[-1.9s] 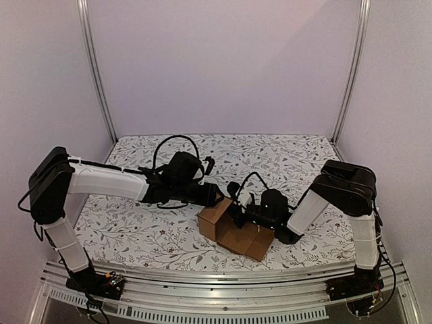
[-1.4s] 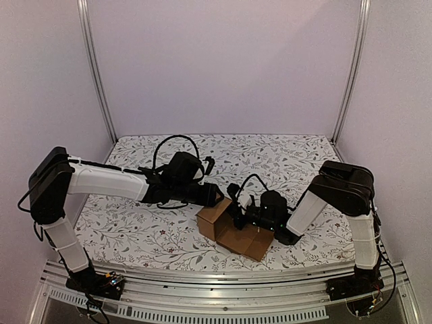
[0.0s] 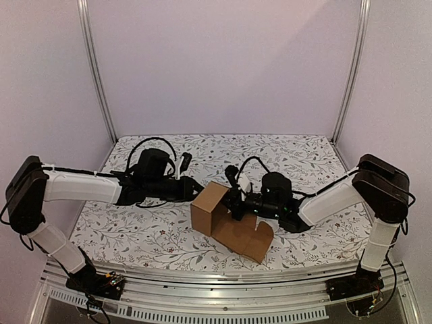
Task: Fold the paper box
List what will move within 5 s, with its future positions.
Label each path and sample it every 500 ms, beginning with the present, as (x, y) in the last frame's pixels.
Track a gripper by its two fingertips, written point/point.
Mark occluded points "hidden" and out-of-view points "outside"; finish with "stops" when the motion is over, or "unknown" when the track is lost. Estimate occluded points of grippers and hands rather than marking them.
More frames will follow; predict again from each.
brown cardboard box: (229, 222) (228, 221) (228, 221) (229, 221) (240, 220) (256, 217) (263, 221) (267, 225) (264, 229) (259, 232) (259, 232)
robot's left gripper: (202, 192)/(206, 192) (207, 192)/(207, 192) (209, 191)/(209, 191) (211, 192)/(211, 192) (195, 191)/(202, 191) (183, 188)/(192, 189) (188, 192)/(197, 193) (191, 198)/(200, 199) (196, 204)/(207, 206) (210, 205)/(222, 208) (235, 201)/(245, 208)
robot's right gripper: (215, 195)/(215, 195) (213, 193)/(214, 192) (214, 192)/(214, 191) (216, 192)/(217, 192) (220, 191)/(220, 191) (236, 200)/(237, 199) (256, 217)/(256, 215) (261, 226)/(262, 221) (257, 223)/(258, 214) (252, 193)/(257, 181) (277, 181)/(291, 165)

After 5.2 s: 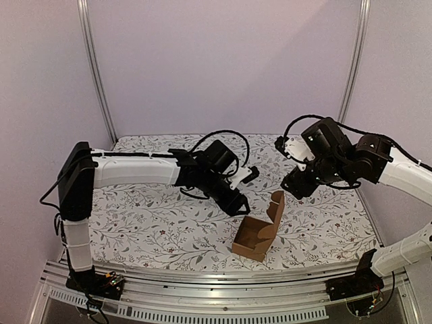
brown cardboard box: (259, 232) (259, 232) (259, 232) (261, 229) (266, 214) (242, 200) (226, 204) (232, 205) (239, 204) stops
robot's left gripper: (240, 204)/(249, 213) (246, 211)/(251, 224) (250, 213)/(254, 223) (250, 221)/(251, 225) (243, 219)/(243, 219) (211, 217)/(211, 217) (201, 223)/(209, 224) (209, 223)/(219, 224) (216, 222)/(227, 223) (203, 209)/(218, 211) (201, 200)/(216, 206)
robot's right gripper: (283, 185)/(298, 170) (289, 177)/(307, 162) (293, 176)/(312, 163) (293, 174)/(312, 162) (293, 171)/(313, 158) (283, 169)/(303, 157) (263, 172)/(282, 161) (259, 190)/(276, 179) (259, 198)/(275, 189) (258, 196)/(268, 191) (262, 205)/(269, 202)

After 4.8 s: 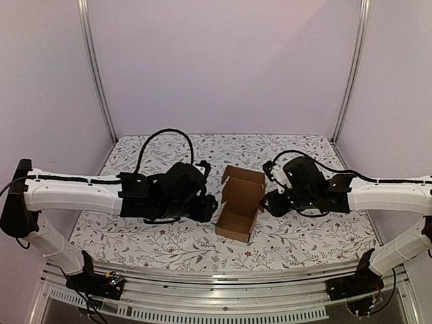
robot's left gripper: (201, 202)/(217, 206) (202, 196)/(217, 202) (206, 192)/(221, 199) (212, 196)/(224, 202) (219, 197)/(223, 199) (219, 197)/(221, 198) (219, 196)/(219, 196) (218, 199)/(218, 199) (221, 202)/(221, 202) stops
robot's right gripper: (261, 203)/(269, 199) (260, 200)/(264, 198) (262, 199)/(262, 199) (262, 197)/(262, 197) (262, 197)/(262, 197) (262, 197)/(262, 197) (262, 198)/(262, 198) (256, 200)/(256, 200) (254, 201)/(254, 201) (253, 203)/(253, 203) (253, 204)/(253, 204)

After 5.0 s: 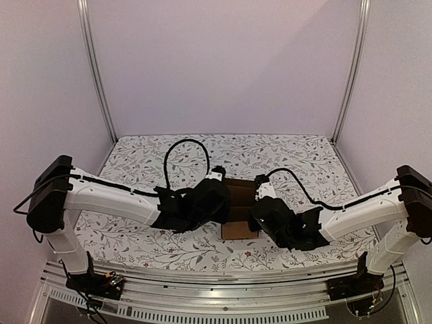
brown cardboard box: (240, 209) (237, 210) (235, 210) (236, 211) (236, 211) (241, 210) (248, 209) (256, 214) (262, 217) (262, 217) (256, 218)
robot's left gripper: (224, 202)/(224, 202) (224, 203)/(224, 203) (225, 203)/(225, 203) (225, 207)/(225, 207) (225, 209)/(225, 209) (227, 206)/(227, 206) (232, 203)/(232, 203) (241, 205)/(241, 205) (245, 208)/(245, 208) (231, 215)/(247, 221) (219, 211)/(237, 219)
robot's right gripper: (252, 204)/(253, 204) (250, 207)/(250, 207) (249, 209)/(249, 209) (247, 209)/(251, 208) (245, 206)/(261, 201) (245, 195)/(264, 187) (254, 171)/(271, 165) (254, 172)/(259, 170) (255, 191)/(255, 191) (255, 198)/(255, 198) (259, 208)/(259, 208)

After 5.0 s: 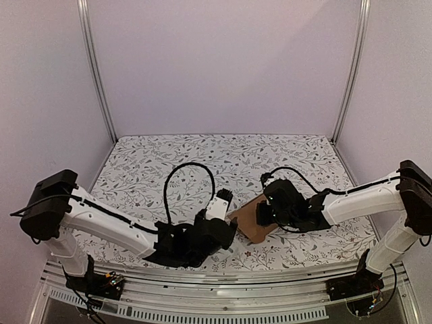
brown cardboard box: (255, 218) (256, 218) (256, 218) (256, 218) (255, 218) (246, 220) (237, 220) (236, 220) (239, 220) stops
robot's left gripper: (218, 211)/(236, 218) (226, 196)/(242, 203) (235, 184)/(250, 191) (237, 198)/(250, 202) (244, 202)/(255, 204) (228, 209)/(239, 211) (212, 211)/(225, 211) (213, 217)/(228, 214) (219, 220)/(232, 213) (217, 220)/(232, 212) (219, 225)/(236, 213)
robot's right gripper: (258, 208)/(258, 208) (261, 209)/(261, 209) (267, 206)/(284, 201) (270, 217)/(291, 212) (263, 210)/(283, 216) (251, 205)/(269, 211) (246, 208)/(260, 211) (248, 210)/(253, 211) (253, 210)/(253, 210) stops

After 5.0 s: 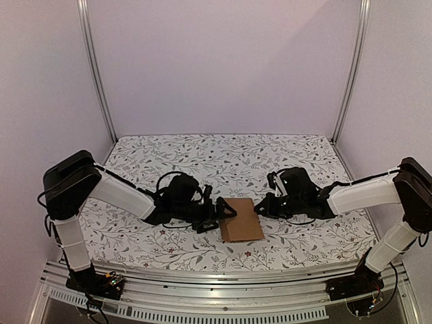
brown cardboard box: (241, 220) (242, 220) (242, 219) (242, 219) (226, 205) (213, 197) (208, 200) (206, 206) (206, 212) (206, 217) (208, 217)
robot's left gripper: (218, 225)/(235, 213) (225, 223)/(238, 210) (227, 221)/(236, 211) (227, 220)/(235, 211) (214, 212)/(217, 200) (203, 199)/(200, 183) (200, 209)/(199, 191) (201, 214)/(199, 196) (202, 221)/(199, 204) stops
robot's right gripper: (255, 210)/(255, 210) (256, 210)/(256, 210) (257, 211)/(257, 211) (253, 205)/(266, 208) (248, 192)/(264, 181) (245, 212)/(251, 174) (236, 226)/(238, 188) (229, 235)/(224, 206) (226, 230)/(223, 205) (226, 228)/(224, 210) (228, 228)/(227, 210)

